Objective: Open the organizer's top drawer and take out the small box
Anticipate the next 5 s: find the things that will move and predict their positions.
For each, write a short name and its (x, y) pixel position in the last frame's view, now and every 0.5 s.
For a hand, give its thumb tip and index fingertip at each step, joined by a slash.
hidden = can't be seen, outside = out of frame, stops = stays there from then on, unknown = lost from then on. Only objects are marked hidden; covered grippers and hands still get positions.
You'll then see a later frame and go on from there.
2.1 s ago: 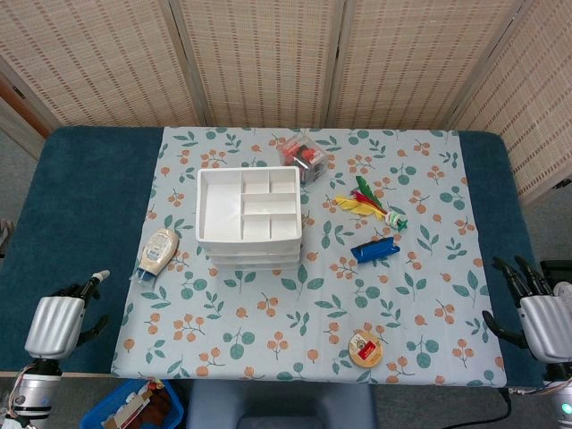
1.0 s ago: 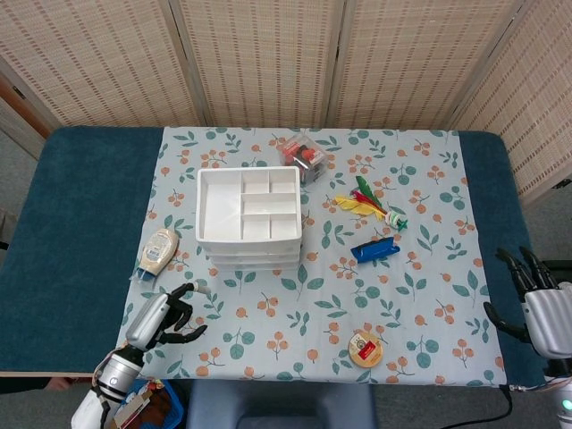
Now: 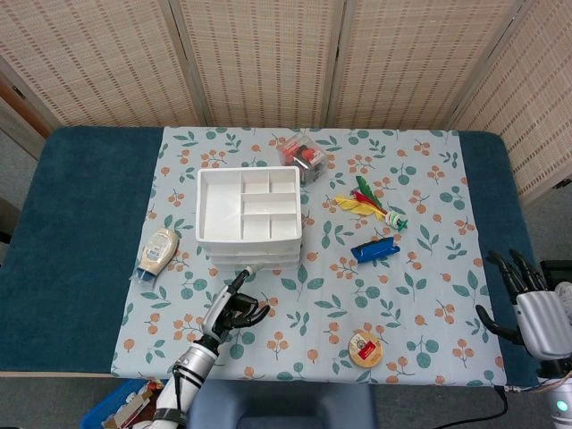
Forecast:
left robot hand: (268, 307)/(261, 265) (270, 294)/(262, 256) (271, 287)/(261, 252) (273, 283)/(264, 249) (271, 278)/(264, 249) (268, 278)/(263, 252) (265, 285)/(261, 260) (262, 295)/(260, 268) (248, 305)/(246, 266) (235, 296)/(234, 255) (232, 290)/(233, 251)
right robot hand: (478, 307)/(488, 253) (481, 308)/(492, 254) (484, 308)/(496, 254) (488, 308)/(500, 254) (488, 307)/(500, 254) (487, 308)/(499, 254) (486, 308)/(496, 255) (485, 308)/(495, 255) (487, 304)/(499, 250) stops

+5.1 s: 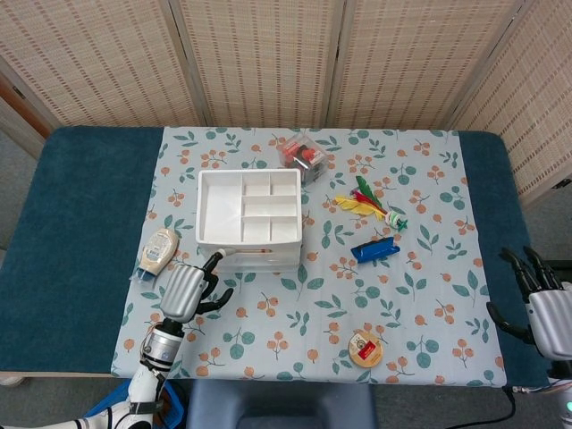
clear plastic drawer: (250, 225) (251, 226) (251, 233) (251, 245) (251, 255) (251, 264) (251, 270) stops
small white and blue box (mahjong tile): hidden hidden hidden hidden (240, 256) (239, 264) (239, 270) stops
short wooden pencil: (251, 251) (252, 252) (251, 258) (251, 268) (251, 278) (251, 287) (251, 293) stops
left robot hand: (231, 290)/(233, 251) (233, 288)/(236, 253) (233, 290)/(236, 259) (231, 297)/(233, 268) (230, 306)/(232, 278) (230, 313)/(232, 286) (230, 320)/(233, 293) (227, 325)/(235, 291) (213, 323)/(226, 290) (217, 309)/(238, 287) (228, 294)/(253, 279)
right robot hand: (490, 304)/(501, 249) (490, 304)/(502, 250) (490, 304)/(502, 250) (489, 304)/(501, 250) (489, 305)/(500, 251) (489, 305)/(500, 251) (490, 305)/(502, 252) (492, 301)/(504, 247) (495, 297)/(508, 243) (499, 298)/(513, 244) (500, 300)/(515, 245)

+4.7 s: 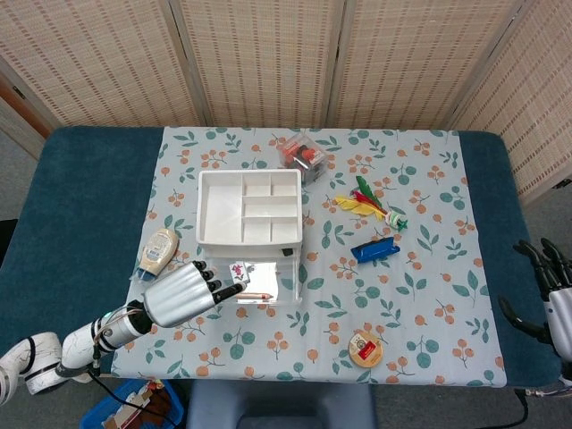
left robot hand: (221, 302)/(245, 285) (232, 288)/(258, 275) (238, 284)/(260, 275) (245, 284)/(266, 277) (241, 282)/(265, 273) (238, 282)/(259, 273) (238, 280)/(258, 273) (239, 278)/(257, 273) (236, 275)/(255, 269) (205, 278)/(223, 271) (173, 300)/(191, 292)

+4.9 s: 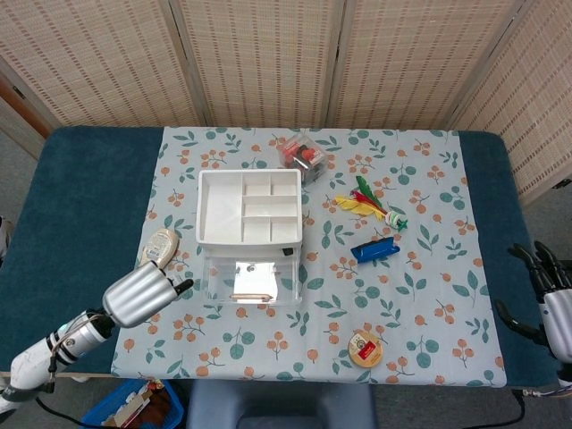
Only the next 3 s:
left robot hand: (173, 292)/(190, 284) (176, 330)/(192, 322) (183, 331)/(200, 323) (183, 330)/(199, 318) (149, 326)/(161, 302) (115, 320)/(121, 292) (90, 315)/(89, 286)
right robot hand: (498, 301)/(509, 248) (497, 301)/(509, 248) (497, 301)/(509, 248) (497, 300)/(509, 247) (497, 301)/(509, 247) (490, 308)/(500, 255) (483, 315)/(492, 264)

